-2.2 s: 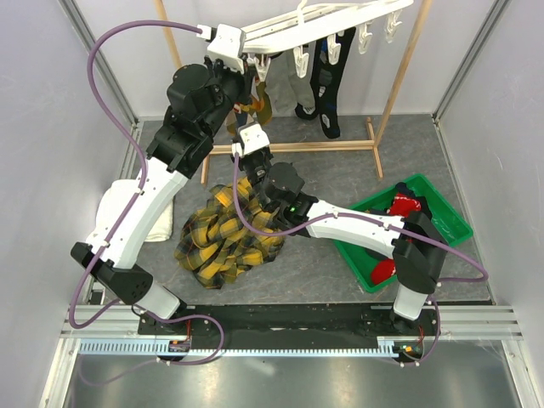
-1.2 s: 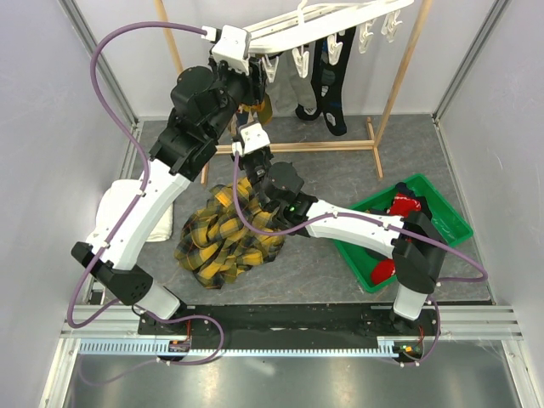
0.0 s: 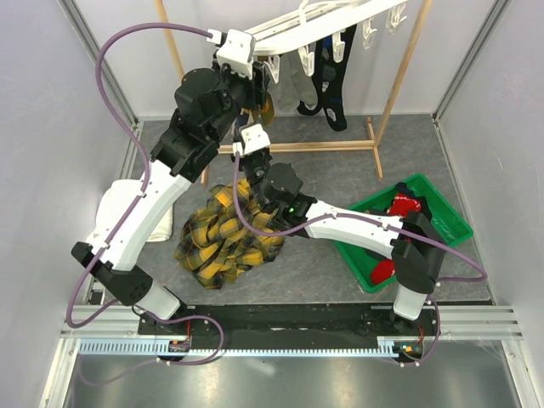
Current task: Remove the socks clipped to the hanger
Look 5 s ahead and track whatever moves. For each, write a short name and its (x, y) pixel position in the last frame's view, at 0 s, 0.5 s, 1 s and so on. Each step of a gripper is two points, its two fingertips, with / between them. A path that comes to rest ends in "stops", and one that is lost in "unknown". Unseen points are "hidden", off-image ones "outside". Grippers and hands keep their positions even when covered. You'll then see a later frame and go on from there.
navy patterned sock: (245, 116) (260, 116) (267, 116) (260, 117) (257, 112) (253, 106) (251, 106) (247, 108) (251, 113) (258, 120) (264, 121)
robot's left gripper: (251, 68)/(270, 74) (234, 75)/(258, 83) (226, 113)/(248, 121) (244, 142)/(265, 154) (250, 140)/(271, 153) (260, 141)/(260, 141) (255, 141)/(255, 141) (252, 140)/(252, 140) (254, 142)/(254, 142) (262, 151)/(262, 151) (266, 155)/(266, 155)
robot's right gripper: (239, 129)/(239, 129) (260, 122)/(260, 122) (275, 118)/(275, 118) (264, 127)/(264, 127) (260, 122)/(260, 122) (248, 122)/(261, 118) (266, 82)/(288, 75) (280, 52)/(294, 49) (324, 41)/(336, 41) (346, 30)/(357, 31) (352, 30)/(365, 32)

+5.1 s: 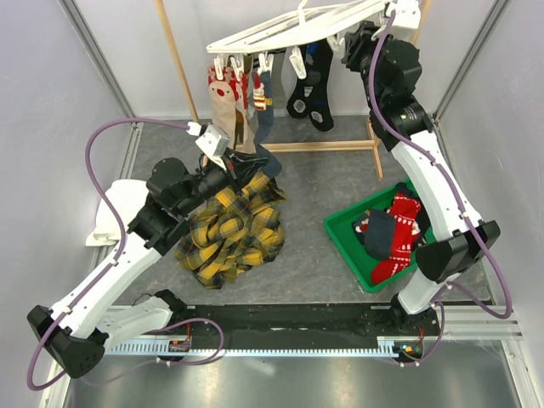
navy patterned sock: (265, 122) (269, 126) (265, 126) (266, 128) (267, 132) (270, 132) (275, 133) (275, 133) (277, 131) (275, 147) (274, 170)
robot's left gripper: (267, 157)/(267, 157) (273, 161)/(273, 161) (275, 162)/(275, 162) (275, 162)/(275, 162) (272, 161)/(272, 161) (272, 162)/(272, 162) (276, 162)/(276, 162) stops
robot's right gripper: (349, 34)/(363, 36) (341, 69)/(355, 69) (277, 85)/(288, 82) (228, 83)/(245, 78) (238, 70)/(260, 67) (258, 63)/(284, 64) (265, 58)/(291, 61) (265, 58)/(289, 62) (272, 54)/(283, 56) (272, 54)/(281, 56) (270, 76)/(300, 78)

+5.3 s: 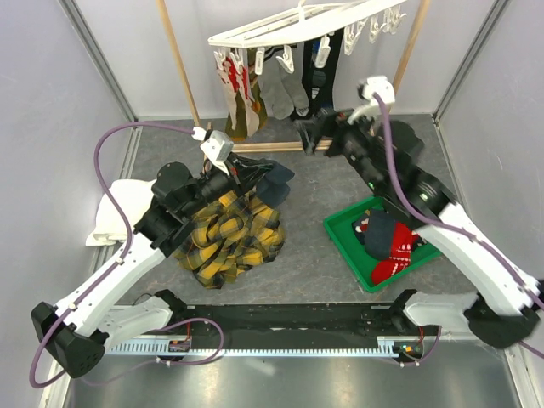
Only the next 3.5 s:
navy patterned sock: (273, 183) (301, 197) (345, 200) (363, 217) (362, 229) (358, 234) stops
robot's left gripper: (272, 164)/(272, 164) (304, 182)/(304, 182) (346, 190)/(346, 190) (374, 198)/(379, 203) (359, 211)/(372, 224) (328, 210)/(342, 226) (275, 176)/(300, 200) (254, 176)/(280, 201)
robot's right gripper: (299, 121)/(331, 115) (373, 141)/(405, 132) (405, 148)/(439, 142) (415, 149)/(451, 147) (403, 159)/(438, 157) (378, 182)/(412, 180) (363, 184)/(394, 184) (357, 183)/(388, 183)

